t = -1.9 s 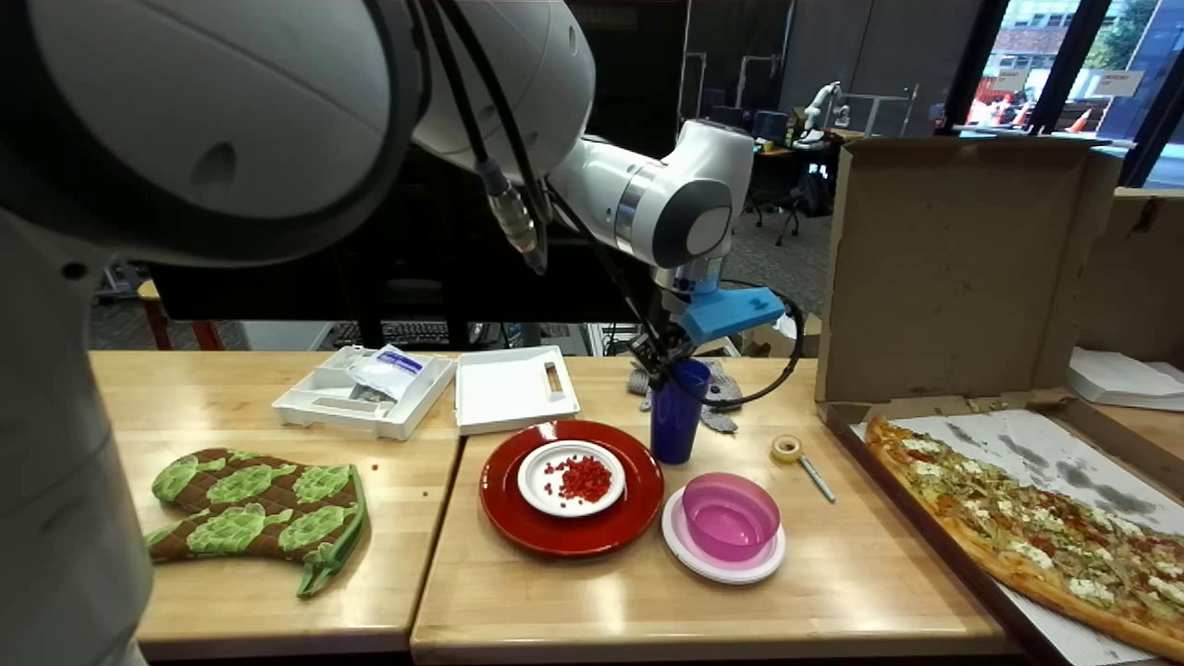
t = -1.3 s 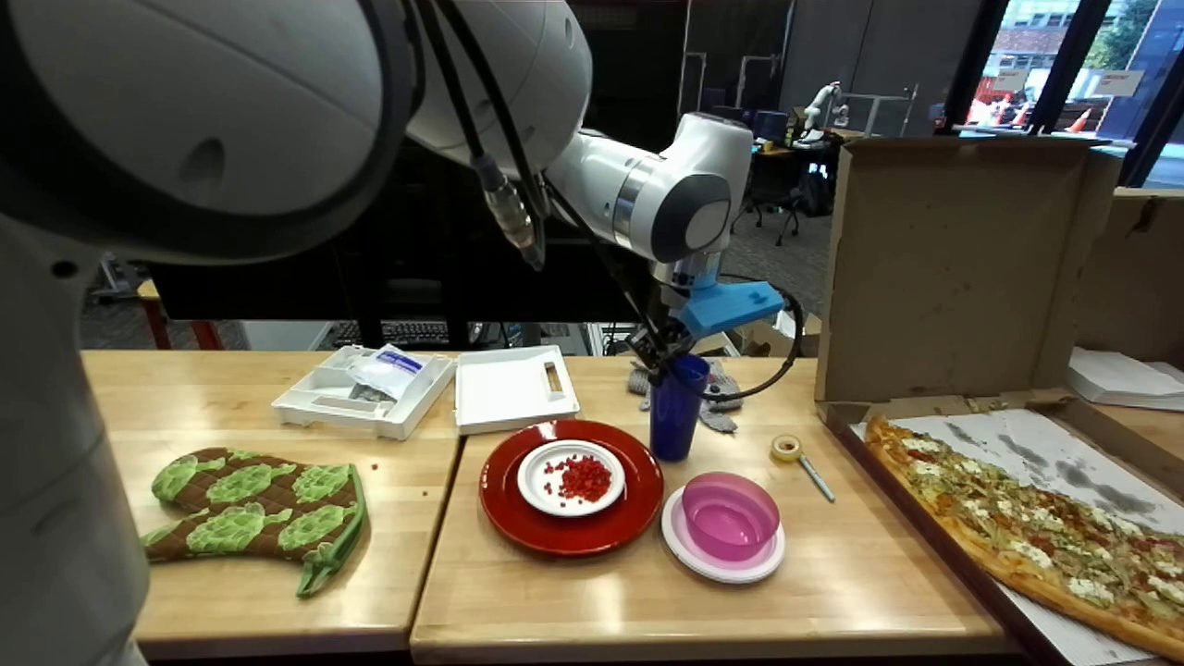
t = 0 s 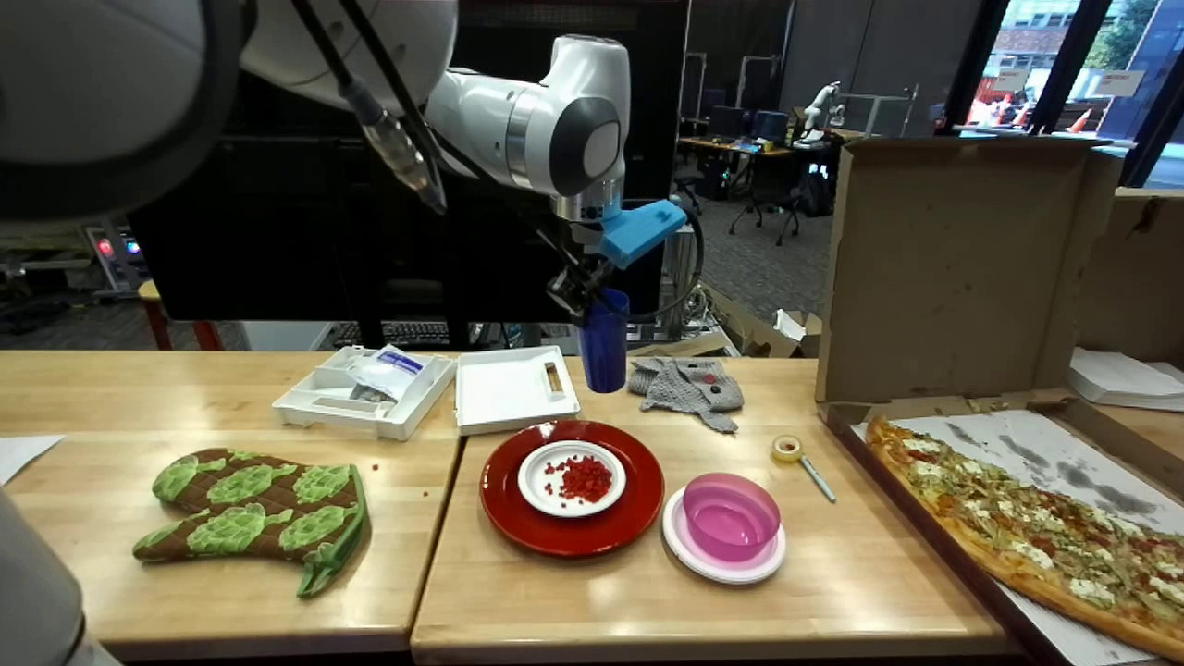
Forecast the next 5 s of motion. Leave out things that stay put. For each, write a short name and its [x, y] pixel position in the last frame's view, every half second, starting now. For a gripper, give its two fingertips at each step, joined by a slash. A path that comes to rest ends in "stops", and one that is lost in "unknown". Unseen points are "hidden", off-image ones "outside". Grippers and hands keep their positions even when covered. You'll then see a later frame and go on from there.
blue plastic cup: [603, 340] [571, 341] [525, 344] [502, 349] [496, 354] [496, 361] [496, 368] stops
gripper: [583, 326]/[581, 327] [550, 326]/[549, 327] [509, 332]/[508, 333] [483, 338]/[482, 339] [479, 345]/[478, 346] [482, 350]/[481, 351] [482, 358]/[481, 359] [484, 364]/[483, 365] [488, 357]/[479, 371] [493, 342]/[475, 371] [500, 318]/[479, 350]

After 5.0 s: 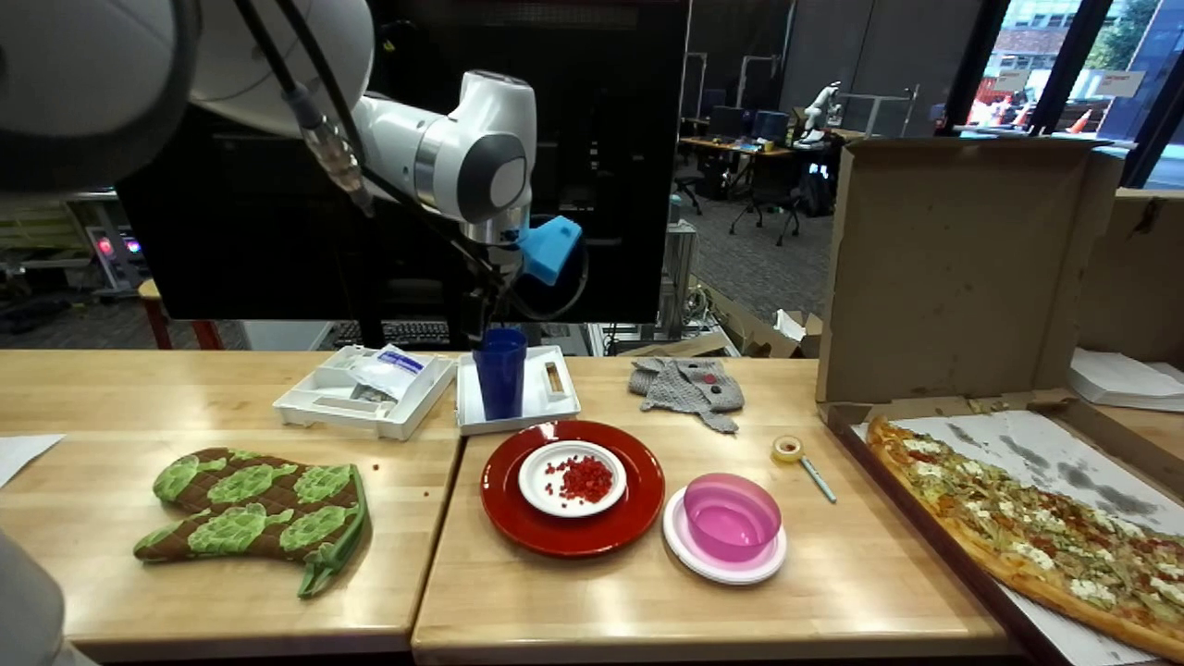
gripper: [500, 318]/[479, 350] [562, 312]/[534, 345] [626, 356]/[585, 384] [627, 383]/[579, 400] [622, 386]/[574, 403] [617, 405]/[571, 420] [651, 426]/[601, 437] [699, 445]/[644, 453] [748, 472]/[687, 476] [771, 490]/[706, 491] [773, 514]/[708, 510]

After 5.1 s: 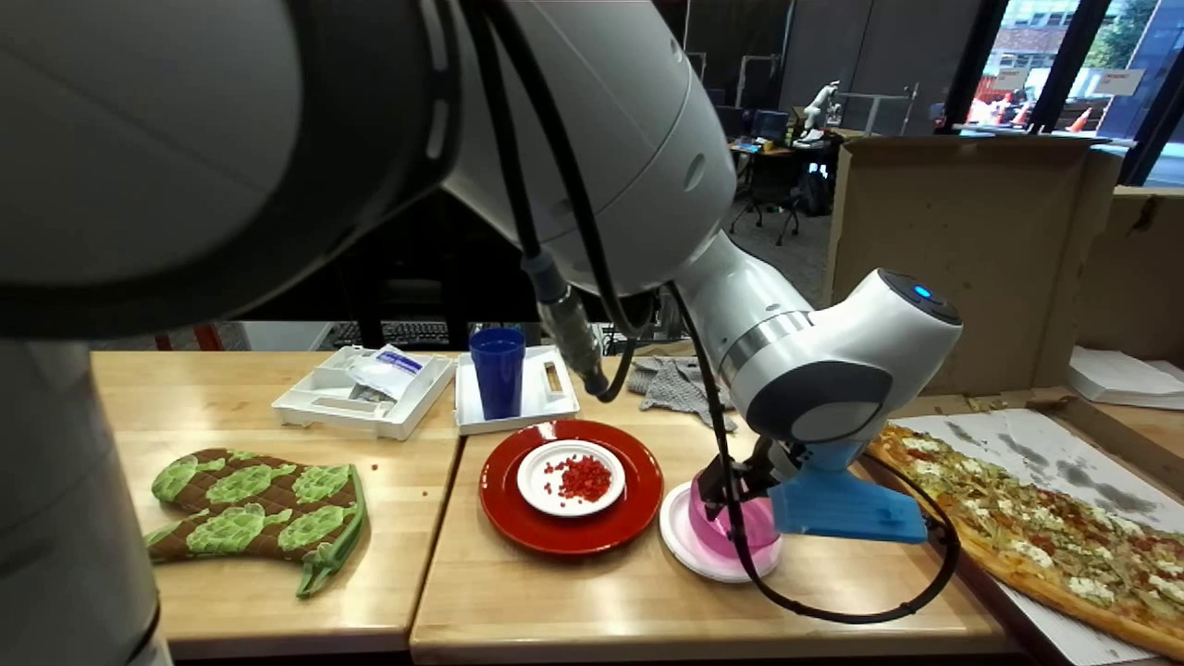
pink plastic bowl: [734, 512] [728, 512] [727, 512] [727, 512] [727, 512] [727, 512] [730, 510] [733, 507] [736, 503] [739, 494] [735, 478]
empty white paper plate: [720, 531] [720, 531] [720, 531] [720, 531] [720, 531] [720, 531] [719, 529] [718, 526] [718, 524] [723, 520] [729, 509]
gripper: [776, 521]/[710, 515] [791, 528]/[724, 522] [806, 504]/[739, 500] [792, 498]/[728, 493] [783, 505]/[721, 499] [789, 501]/[727, 496] [788, 504]/[726, 500] [783, 515]/[744, 513] [775, 517]/[763, 516] [781, 515]/[769, 515] [784, 476]/[772, 478]

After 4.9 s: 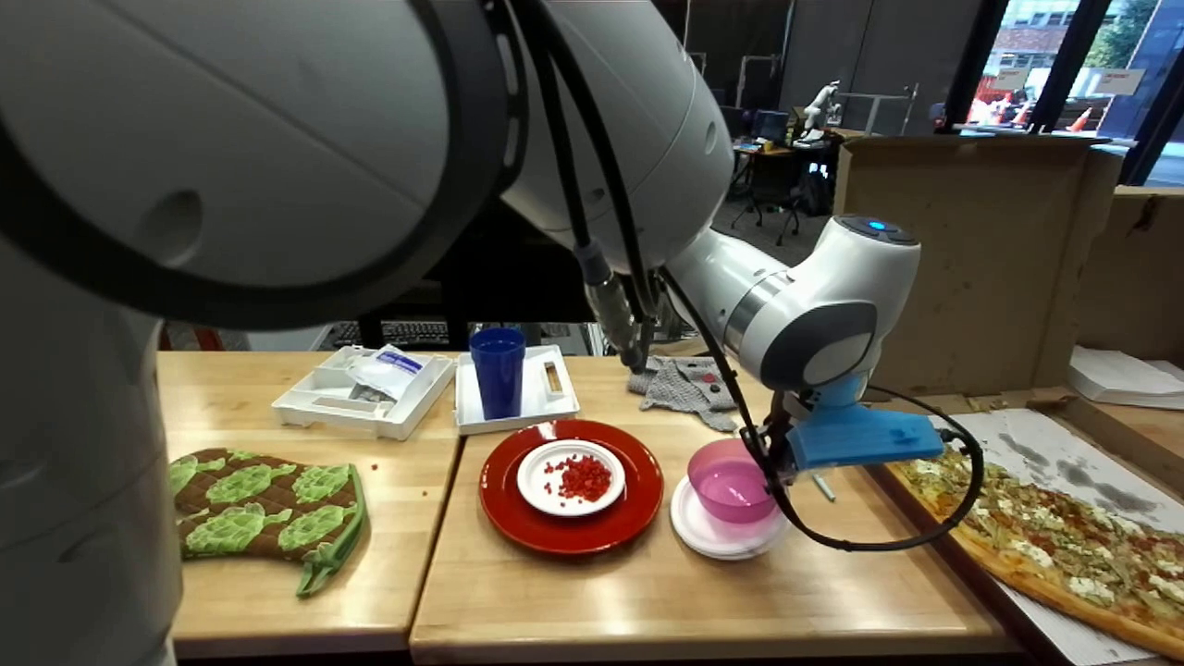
pink plastic bowl: [736, 481] [732, 466] [735, 472] [746, 492] [751, 501] stops
empty white paper plate: [729, 511] [728, 502] [729, 505] [735, 512] [738, 516] [738, 516] [738, 516] [743, 515] [747, 514] stops
gripper: [784, 481]/[772, 483] [779, 461]/[767, 463] [786, 465]/[774, 466] [806, 467]/[794, 468] [815, 470]/[778, 474] [812, 501]/[748, 504] [800, 513]/[764, 515] [791, 510]/[785, 511] [793, 505]/[790, 505] [800, 500]/[796, 500] [802, 490]/[798, 490]

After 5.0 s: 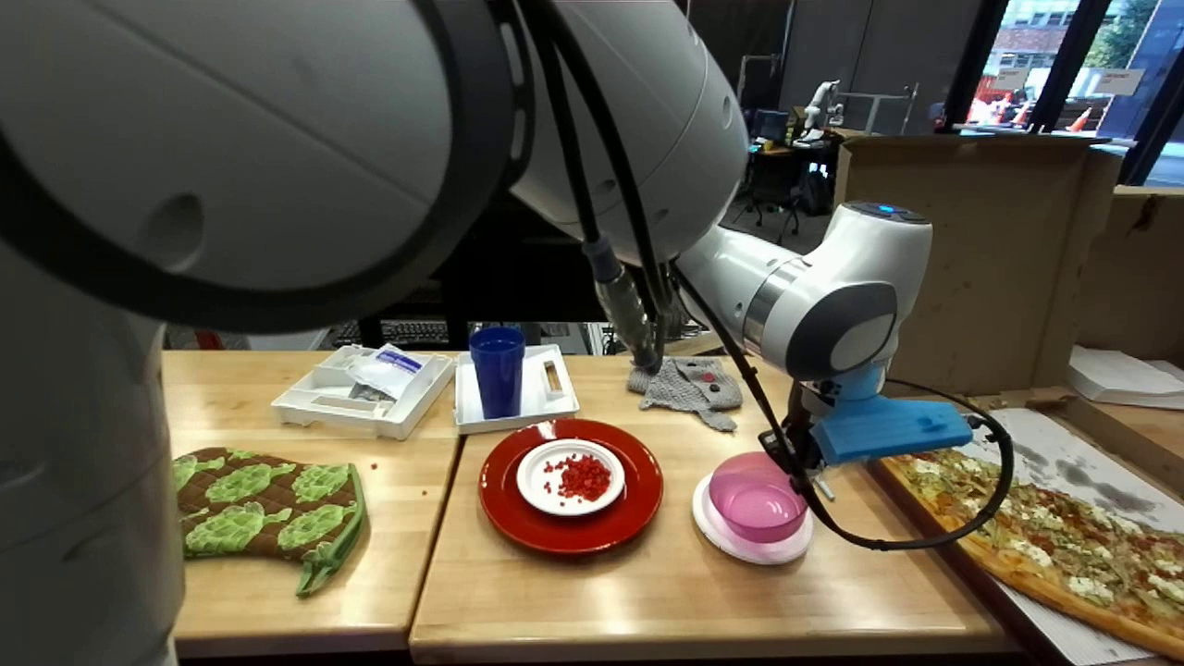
pink plastic bowl: [757, 498] [744, 458] [725, 429] [704, 401] [707, 396] [703, 399] [712, 411] [715, 420] [713, 426] stops
gripper: [802, 490]/[798, 490] [788, 454]/[785, 454] [766, 413]/[763, 414] [740, 405]/[737, 405] [742, 403]/[739, 402] [735, 408]/[732, 407] [747, 421]/[744, 420] [752, 435]/[749, 434] [746, 438]/[741, 436] [759, 438]/[726, 427] [785, 438]/[727, 421]

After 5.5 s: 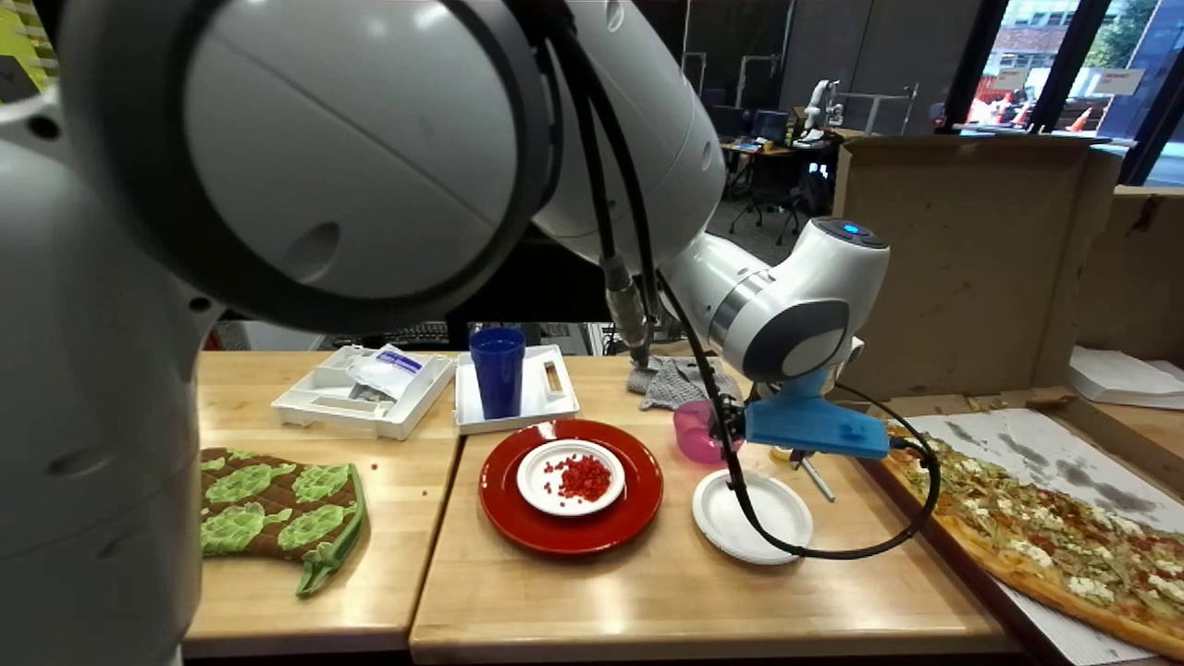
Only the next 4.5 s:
empty white paper plate: [753, 516] [753, 516] [753, 516] [753, 516] [753, 516] [755, 515] [759, 516] [766, 520] [779, 530] [793, 539]
gripper: [790, 465]/[726, 457] [787, 496]/[722, 494] [801, 511]/[746, 508] [775, 511]/[760, 510] [752, 502]/[752, 502] [751, 507]/[751, 507] [759, 508]/[758, 508] [763, 513]/[763, 513] [776, 521]/[775, 521] [794, 533]/[793, 533]

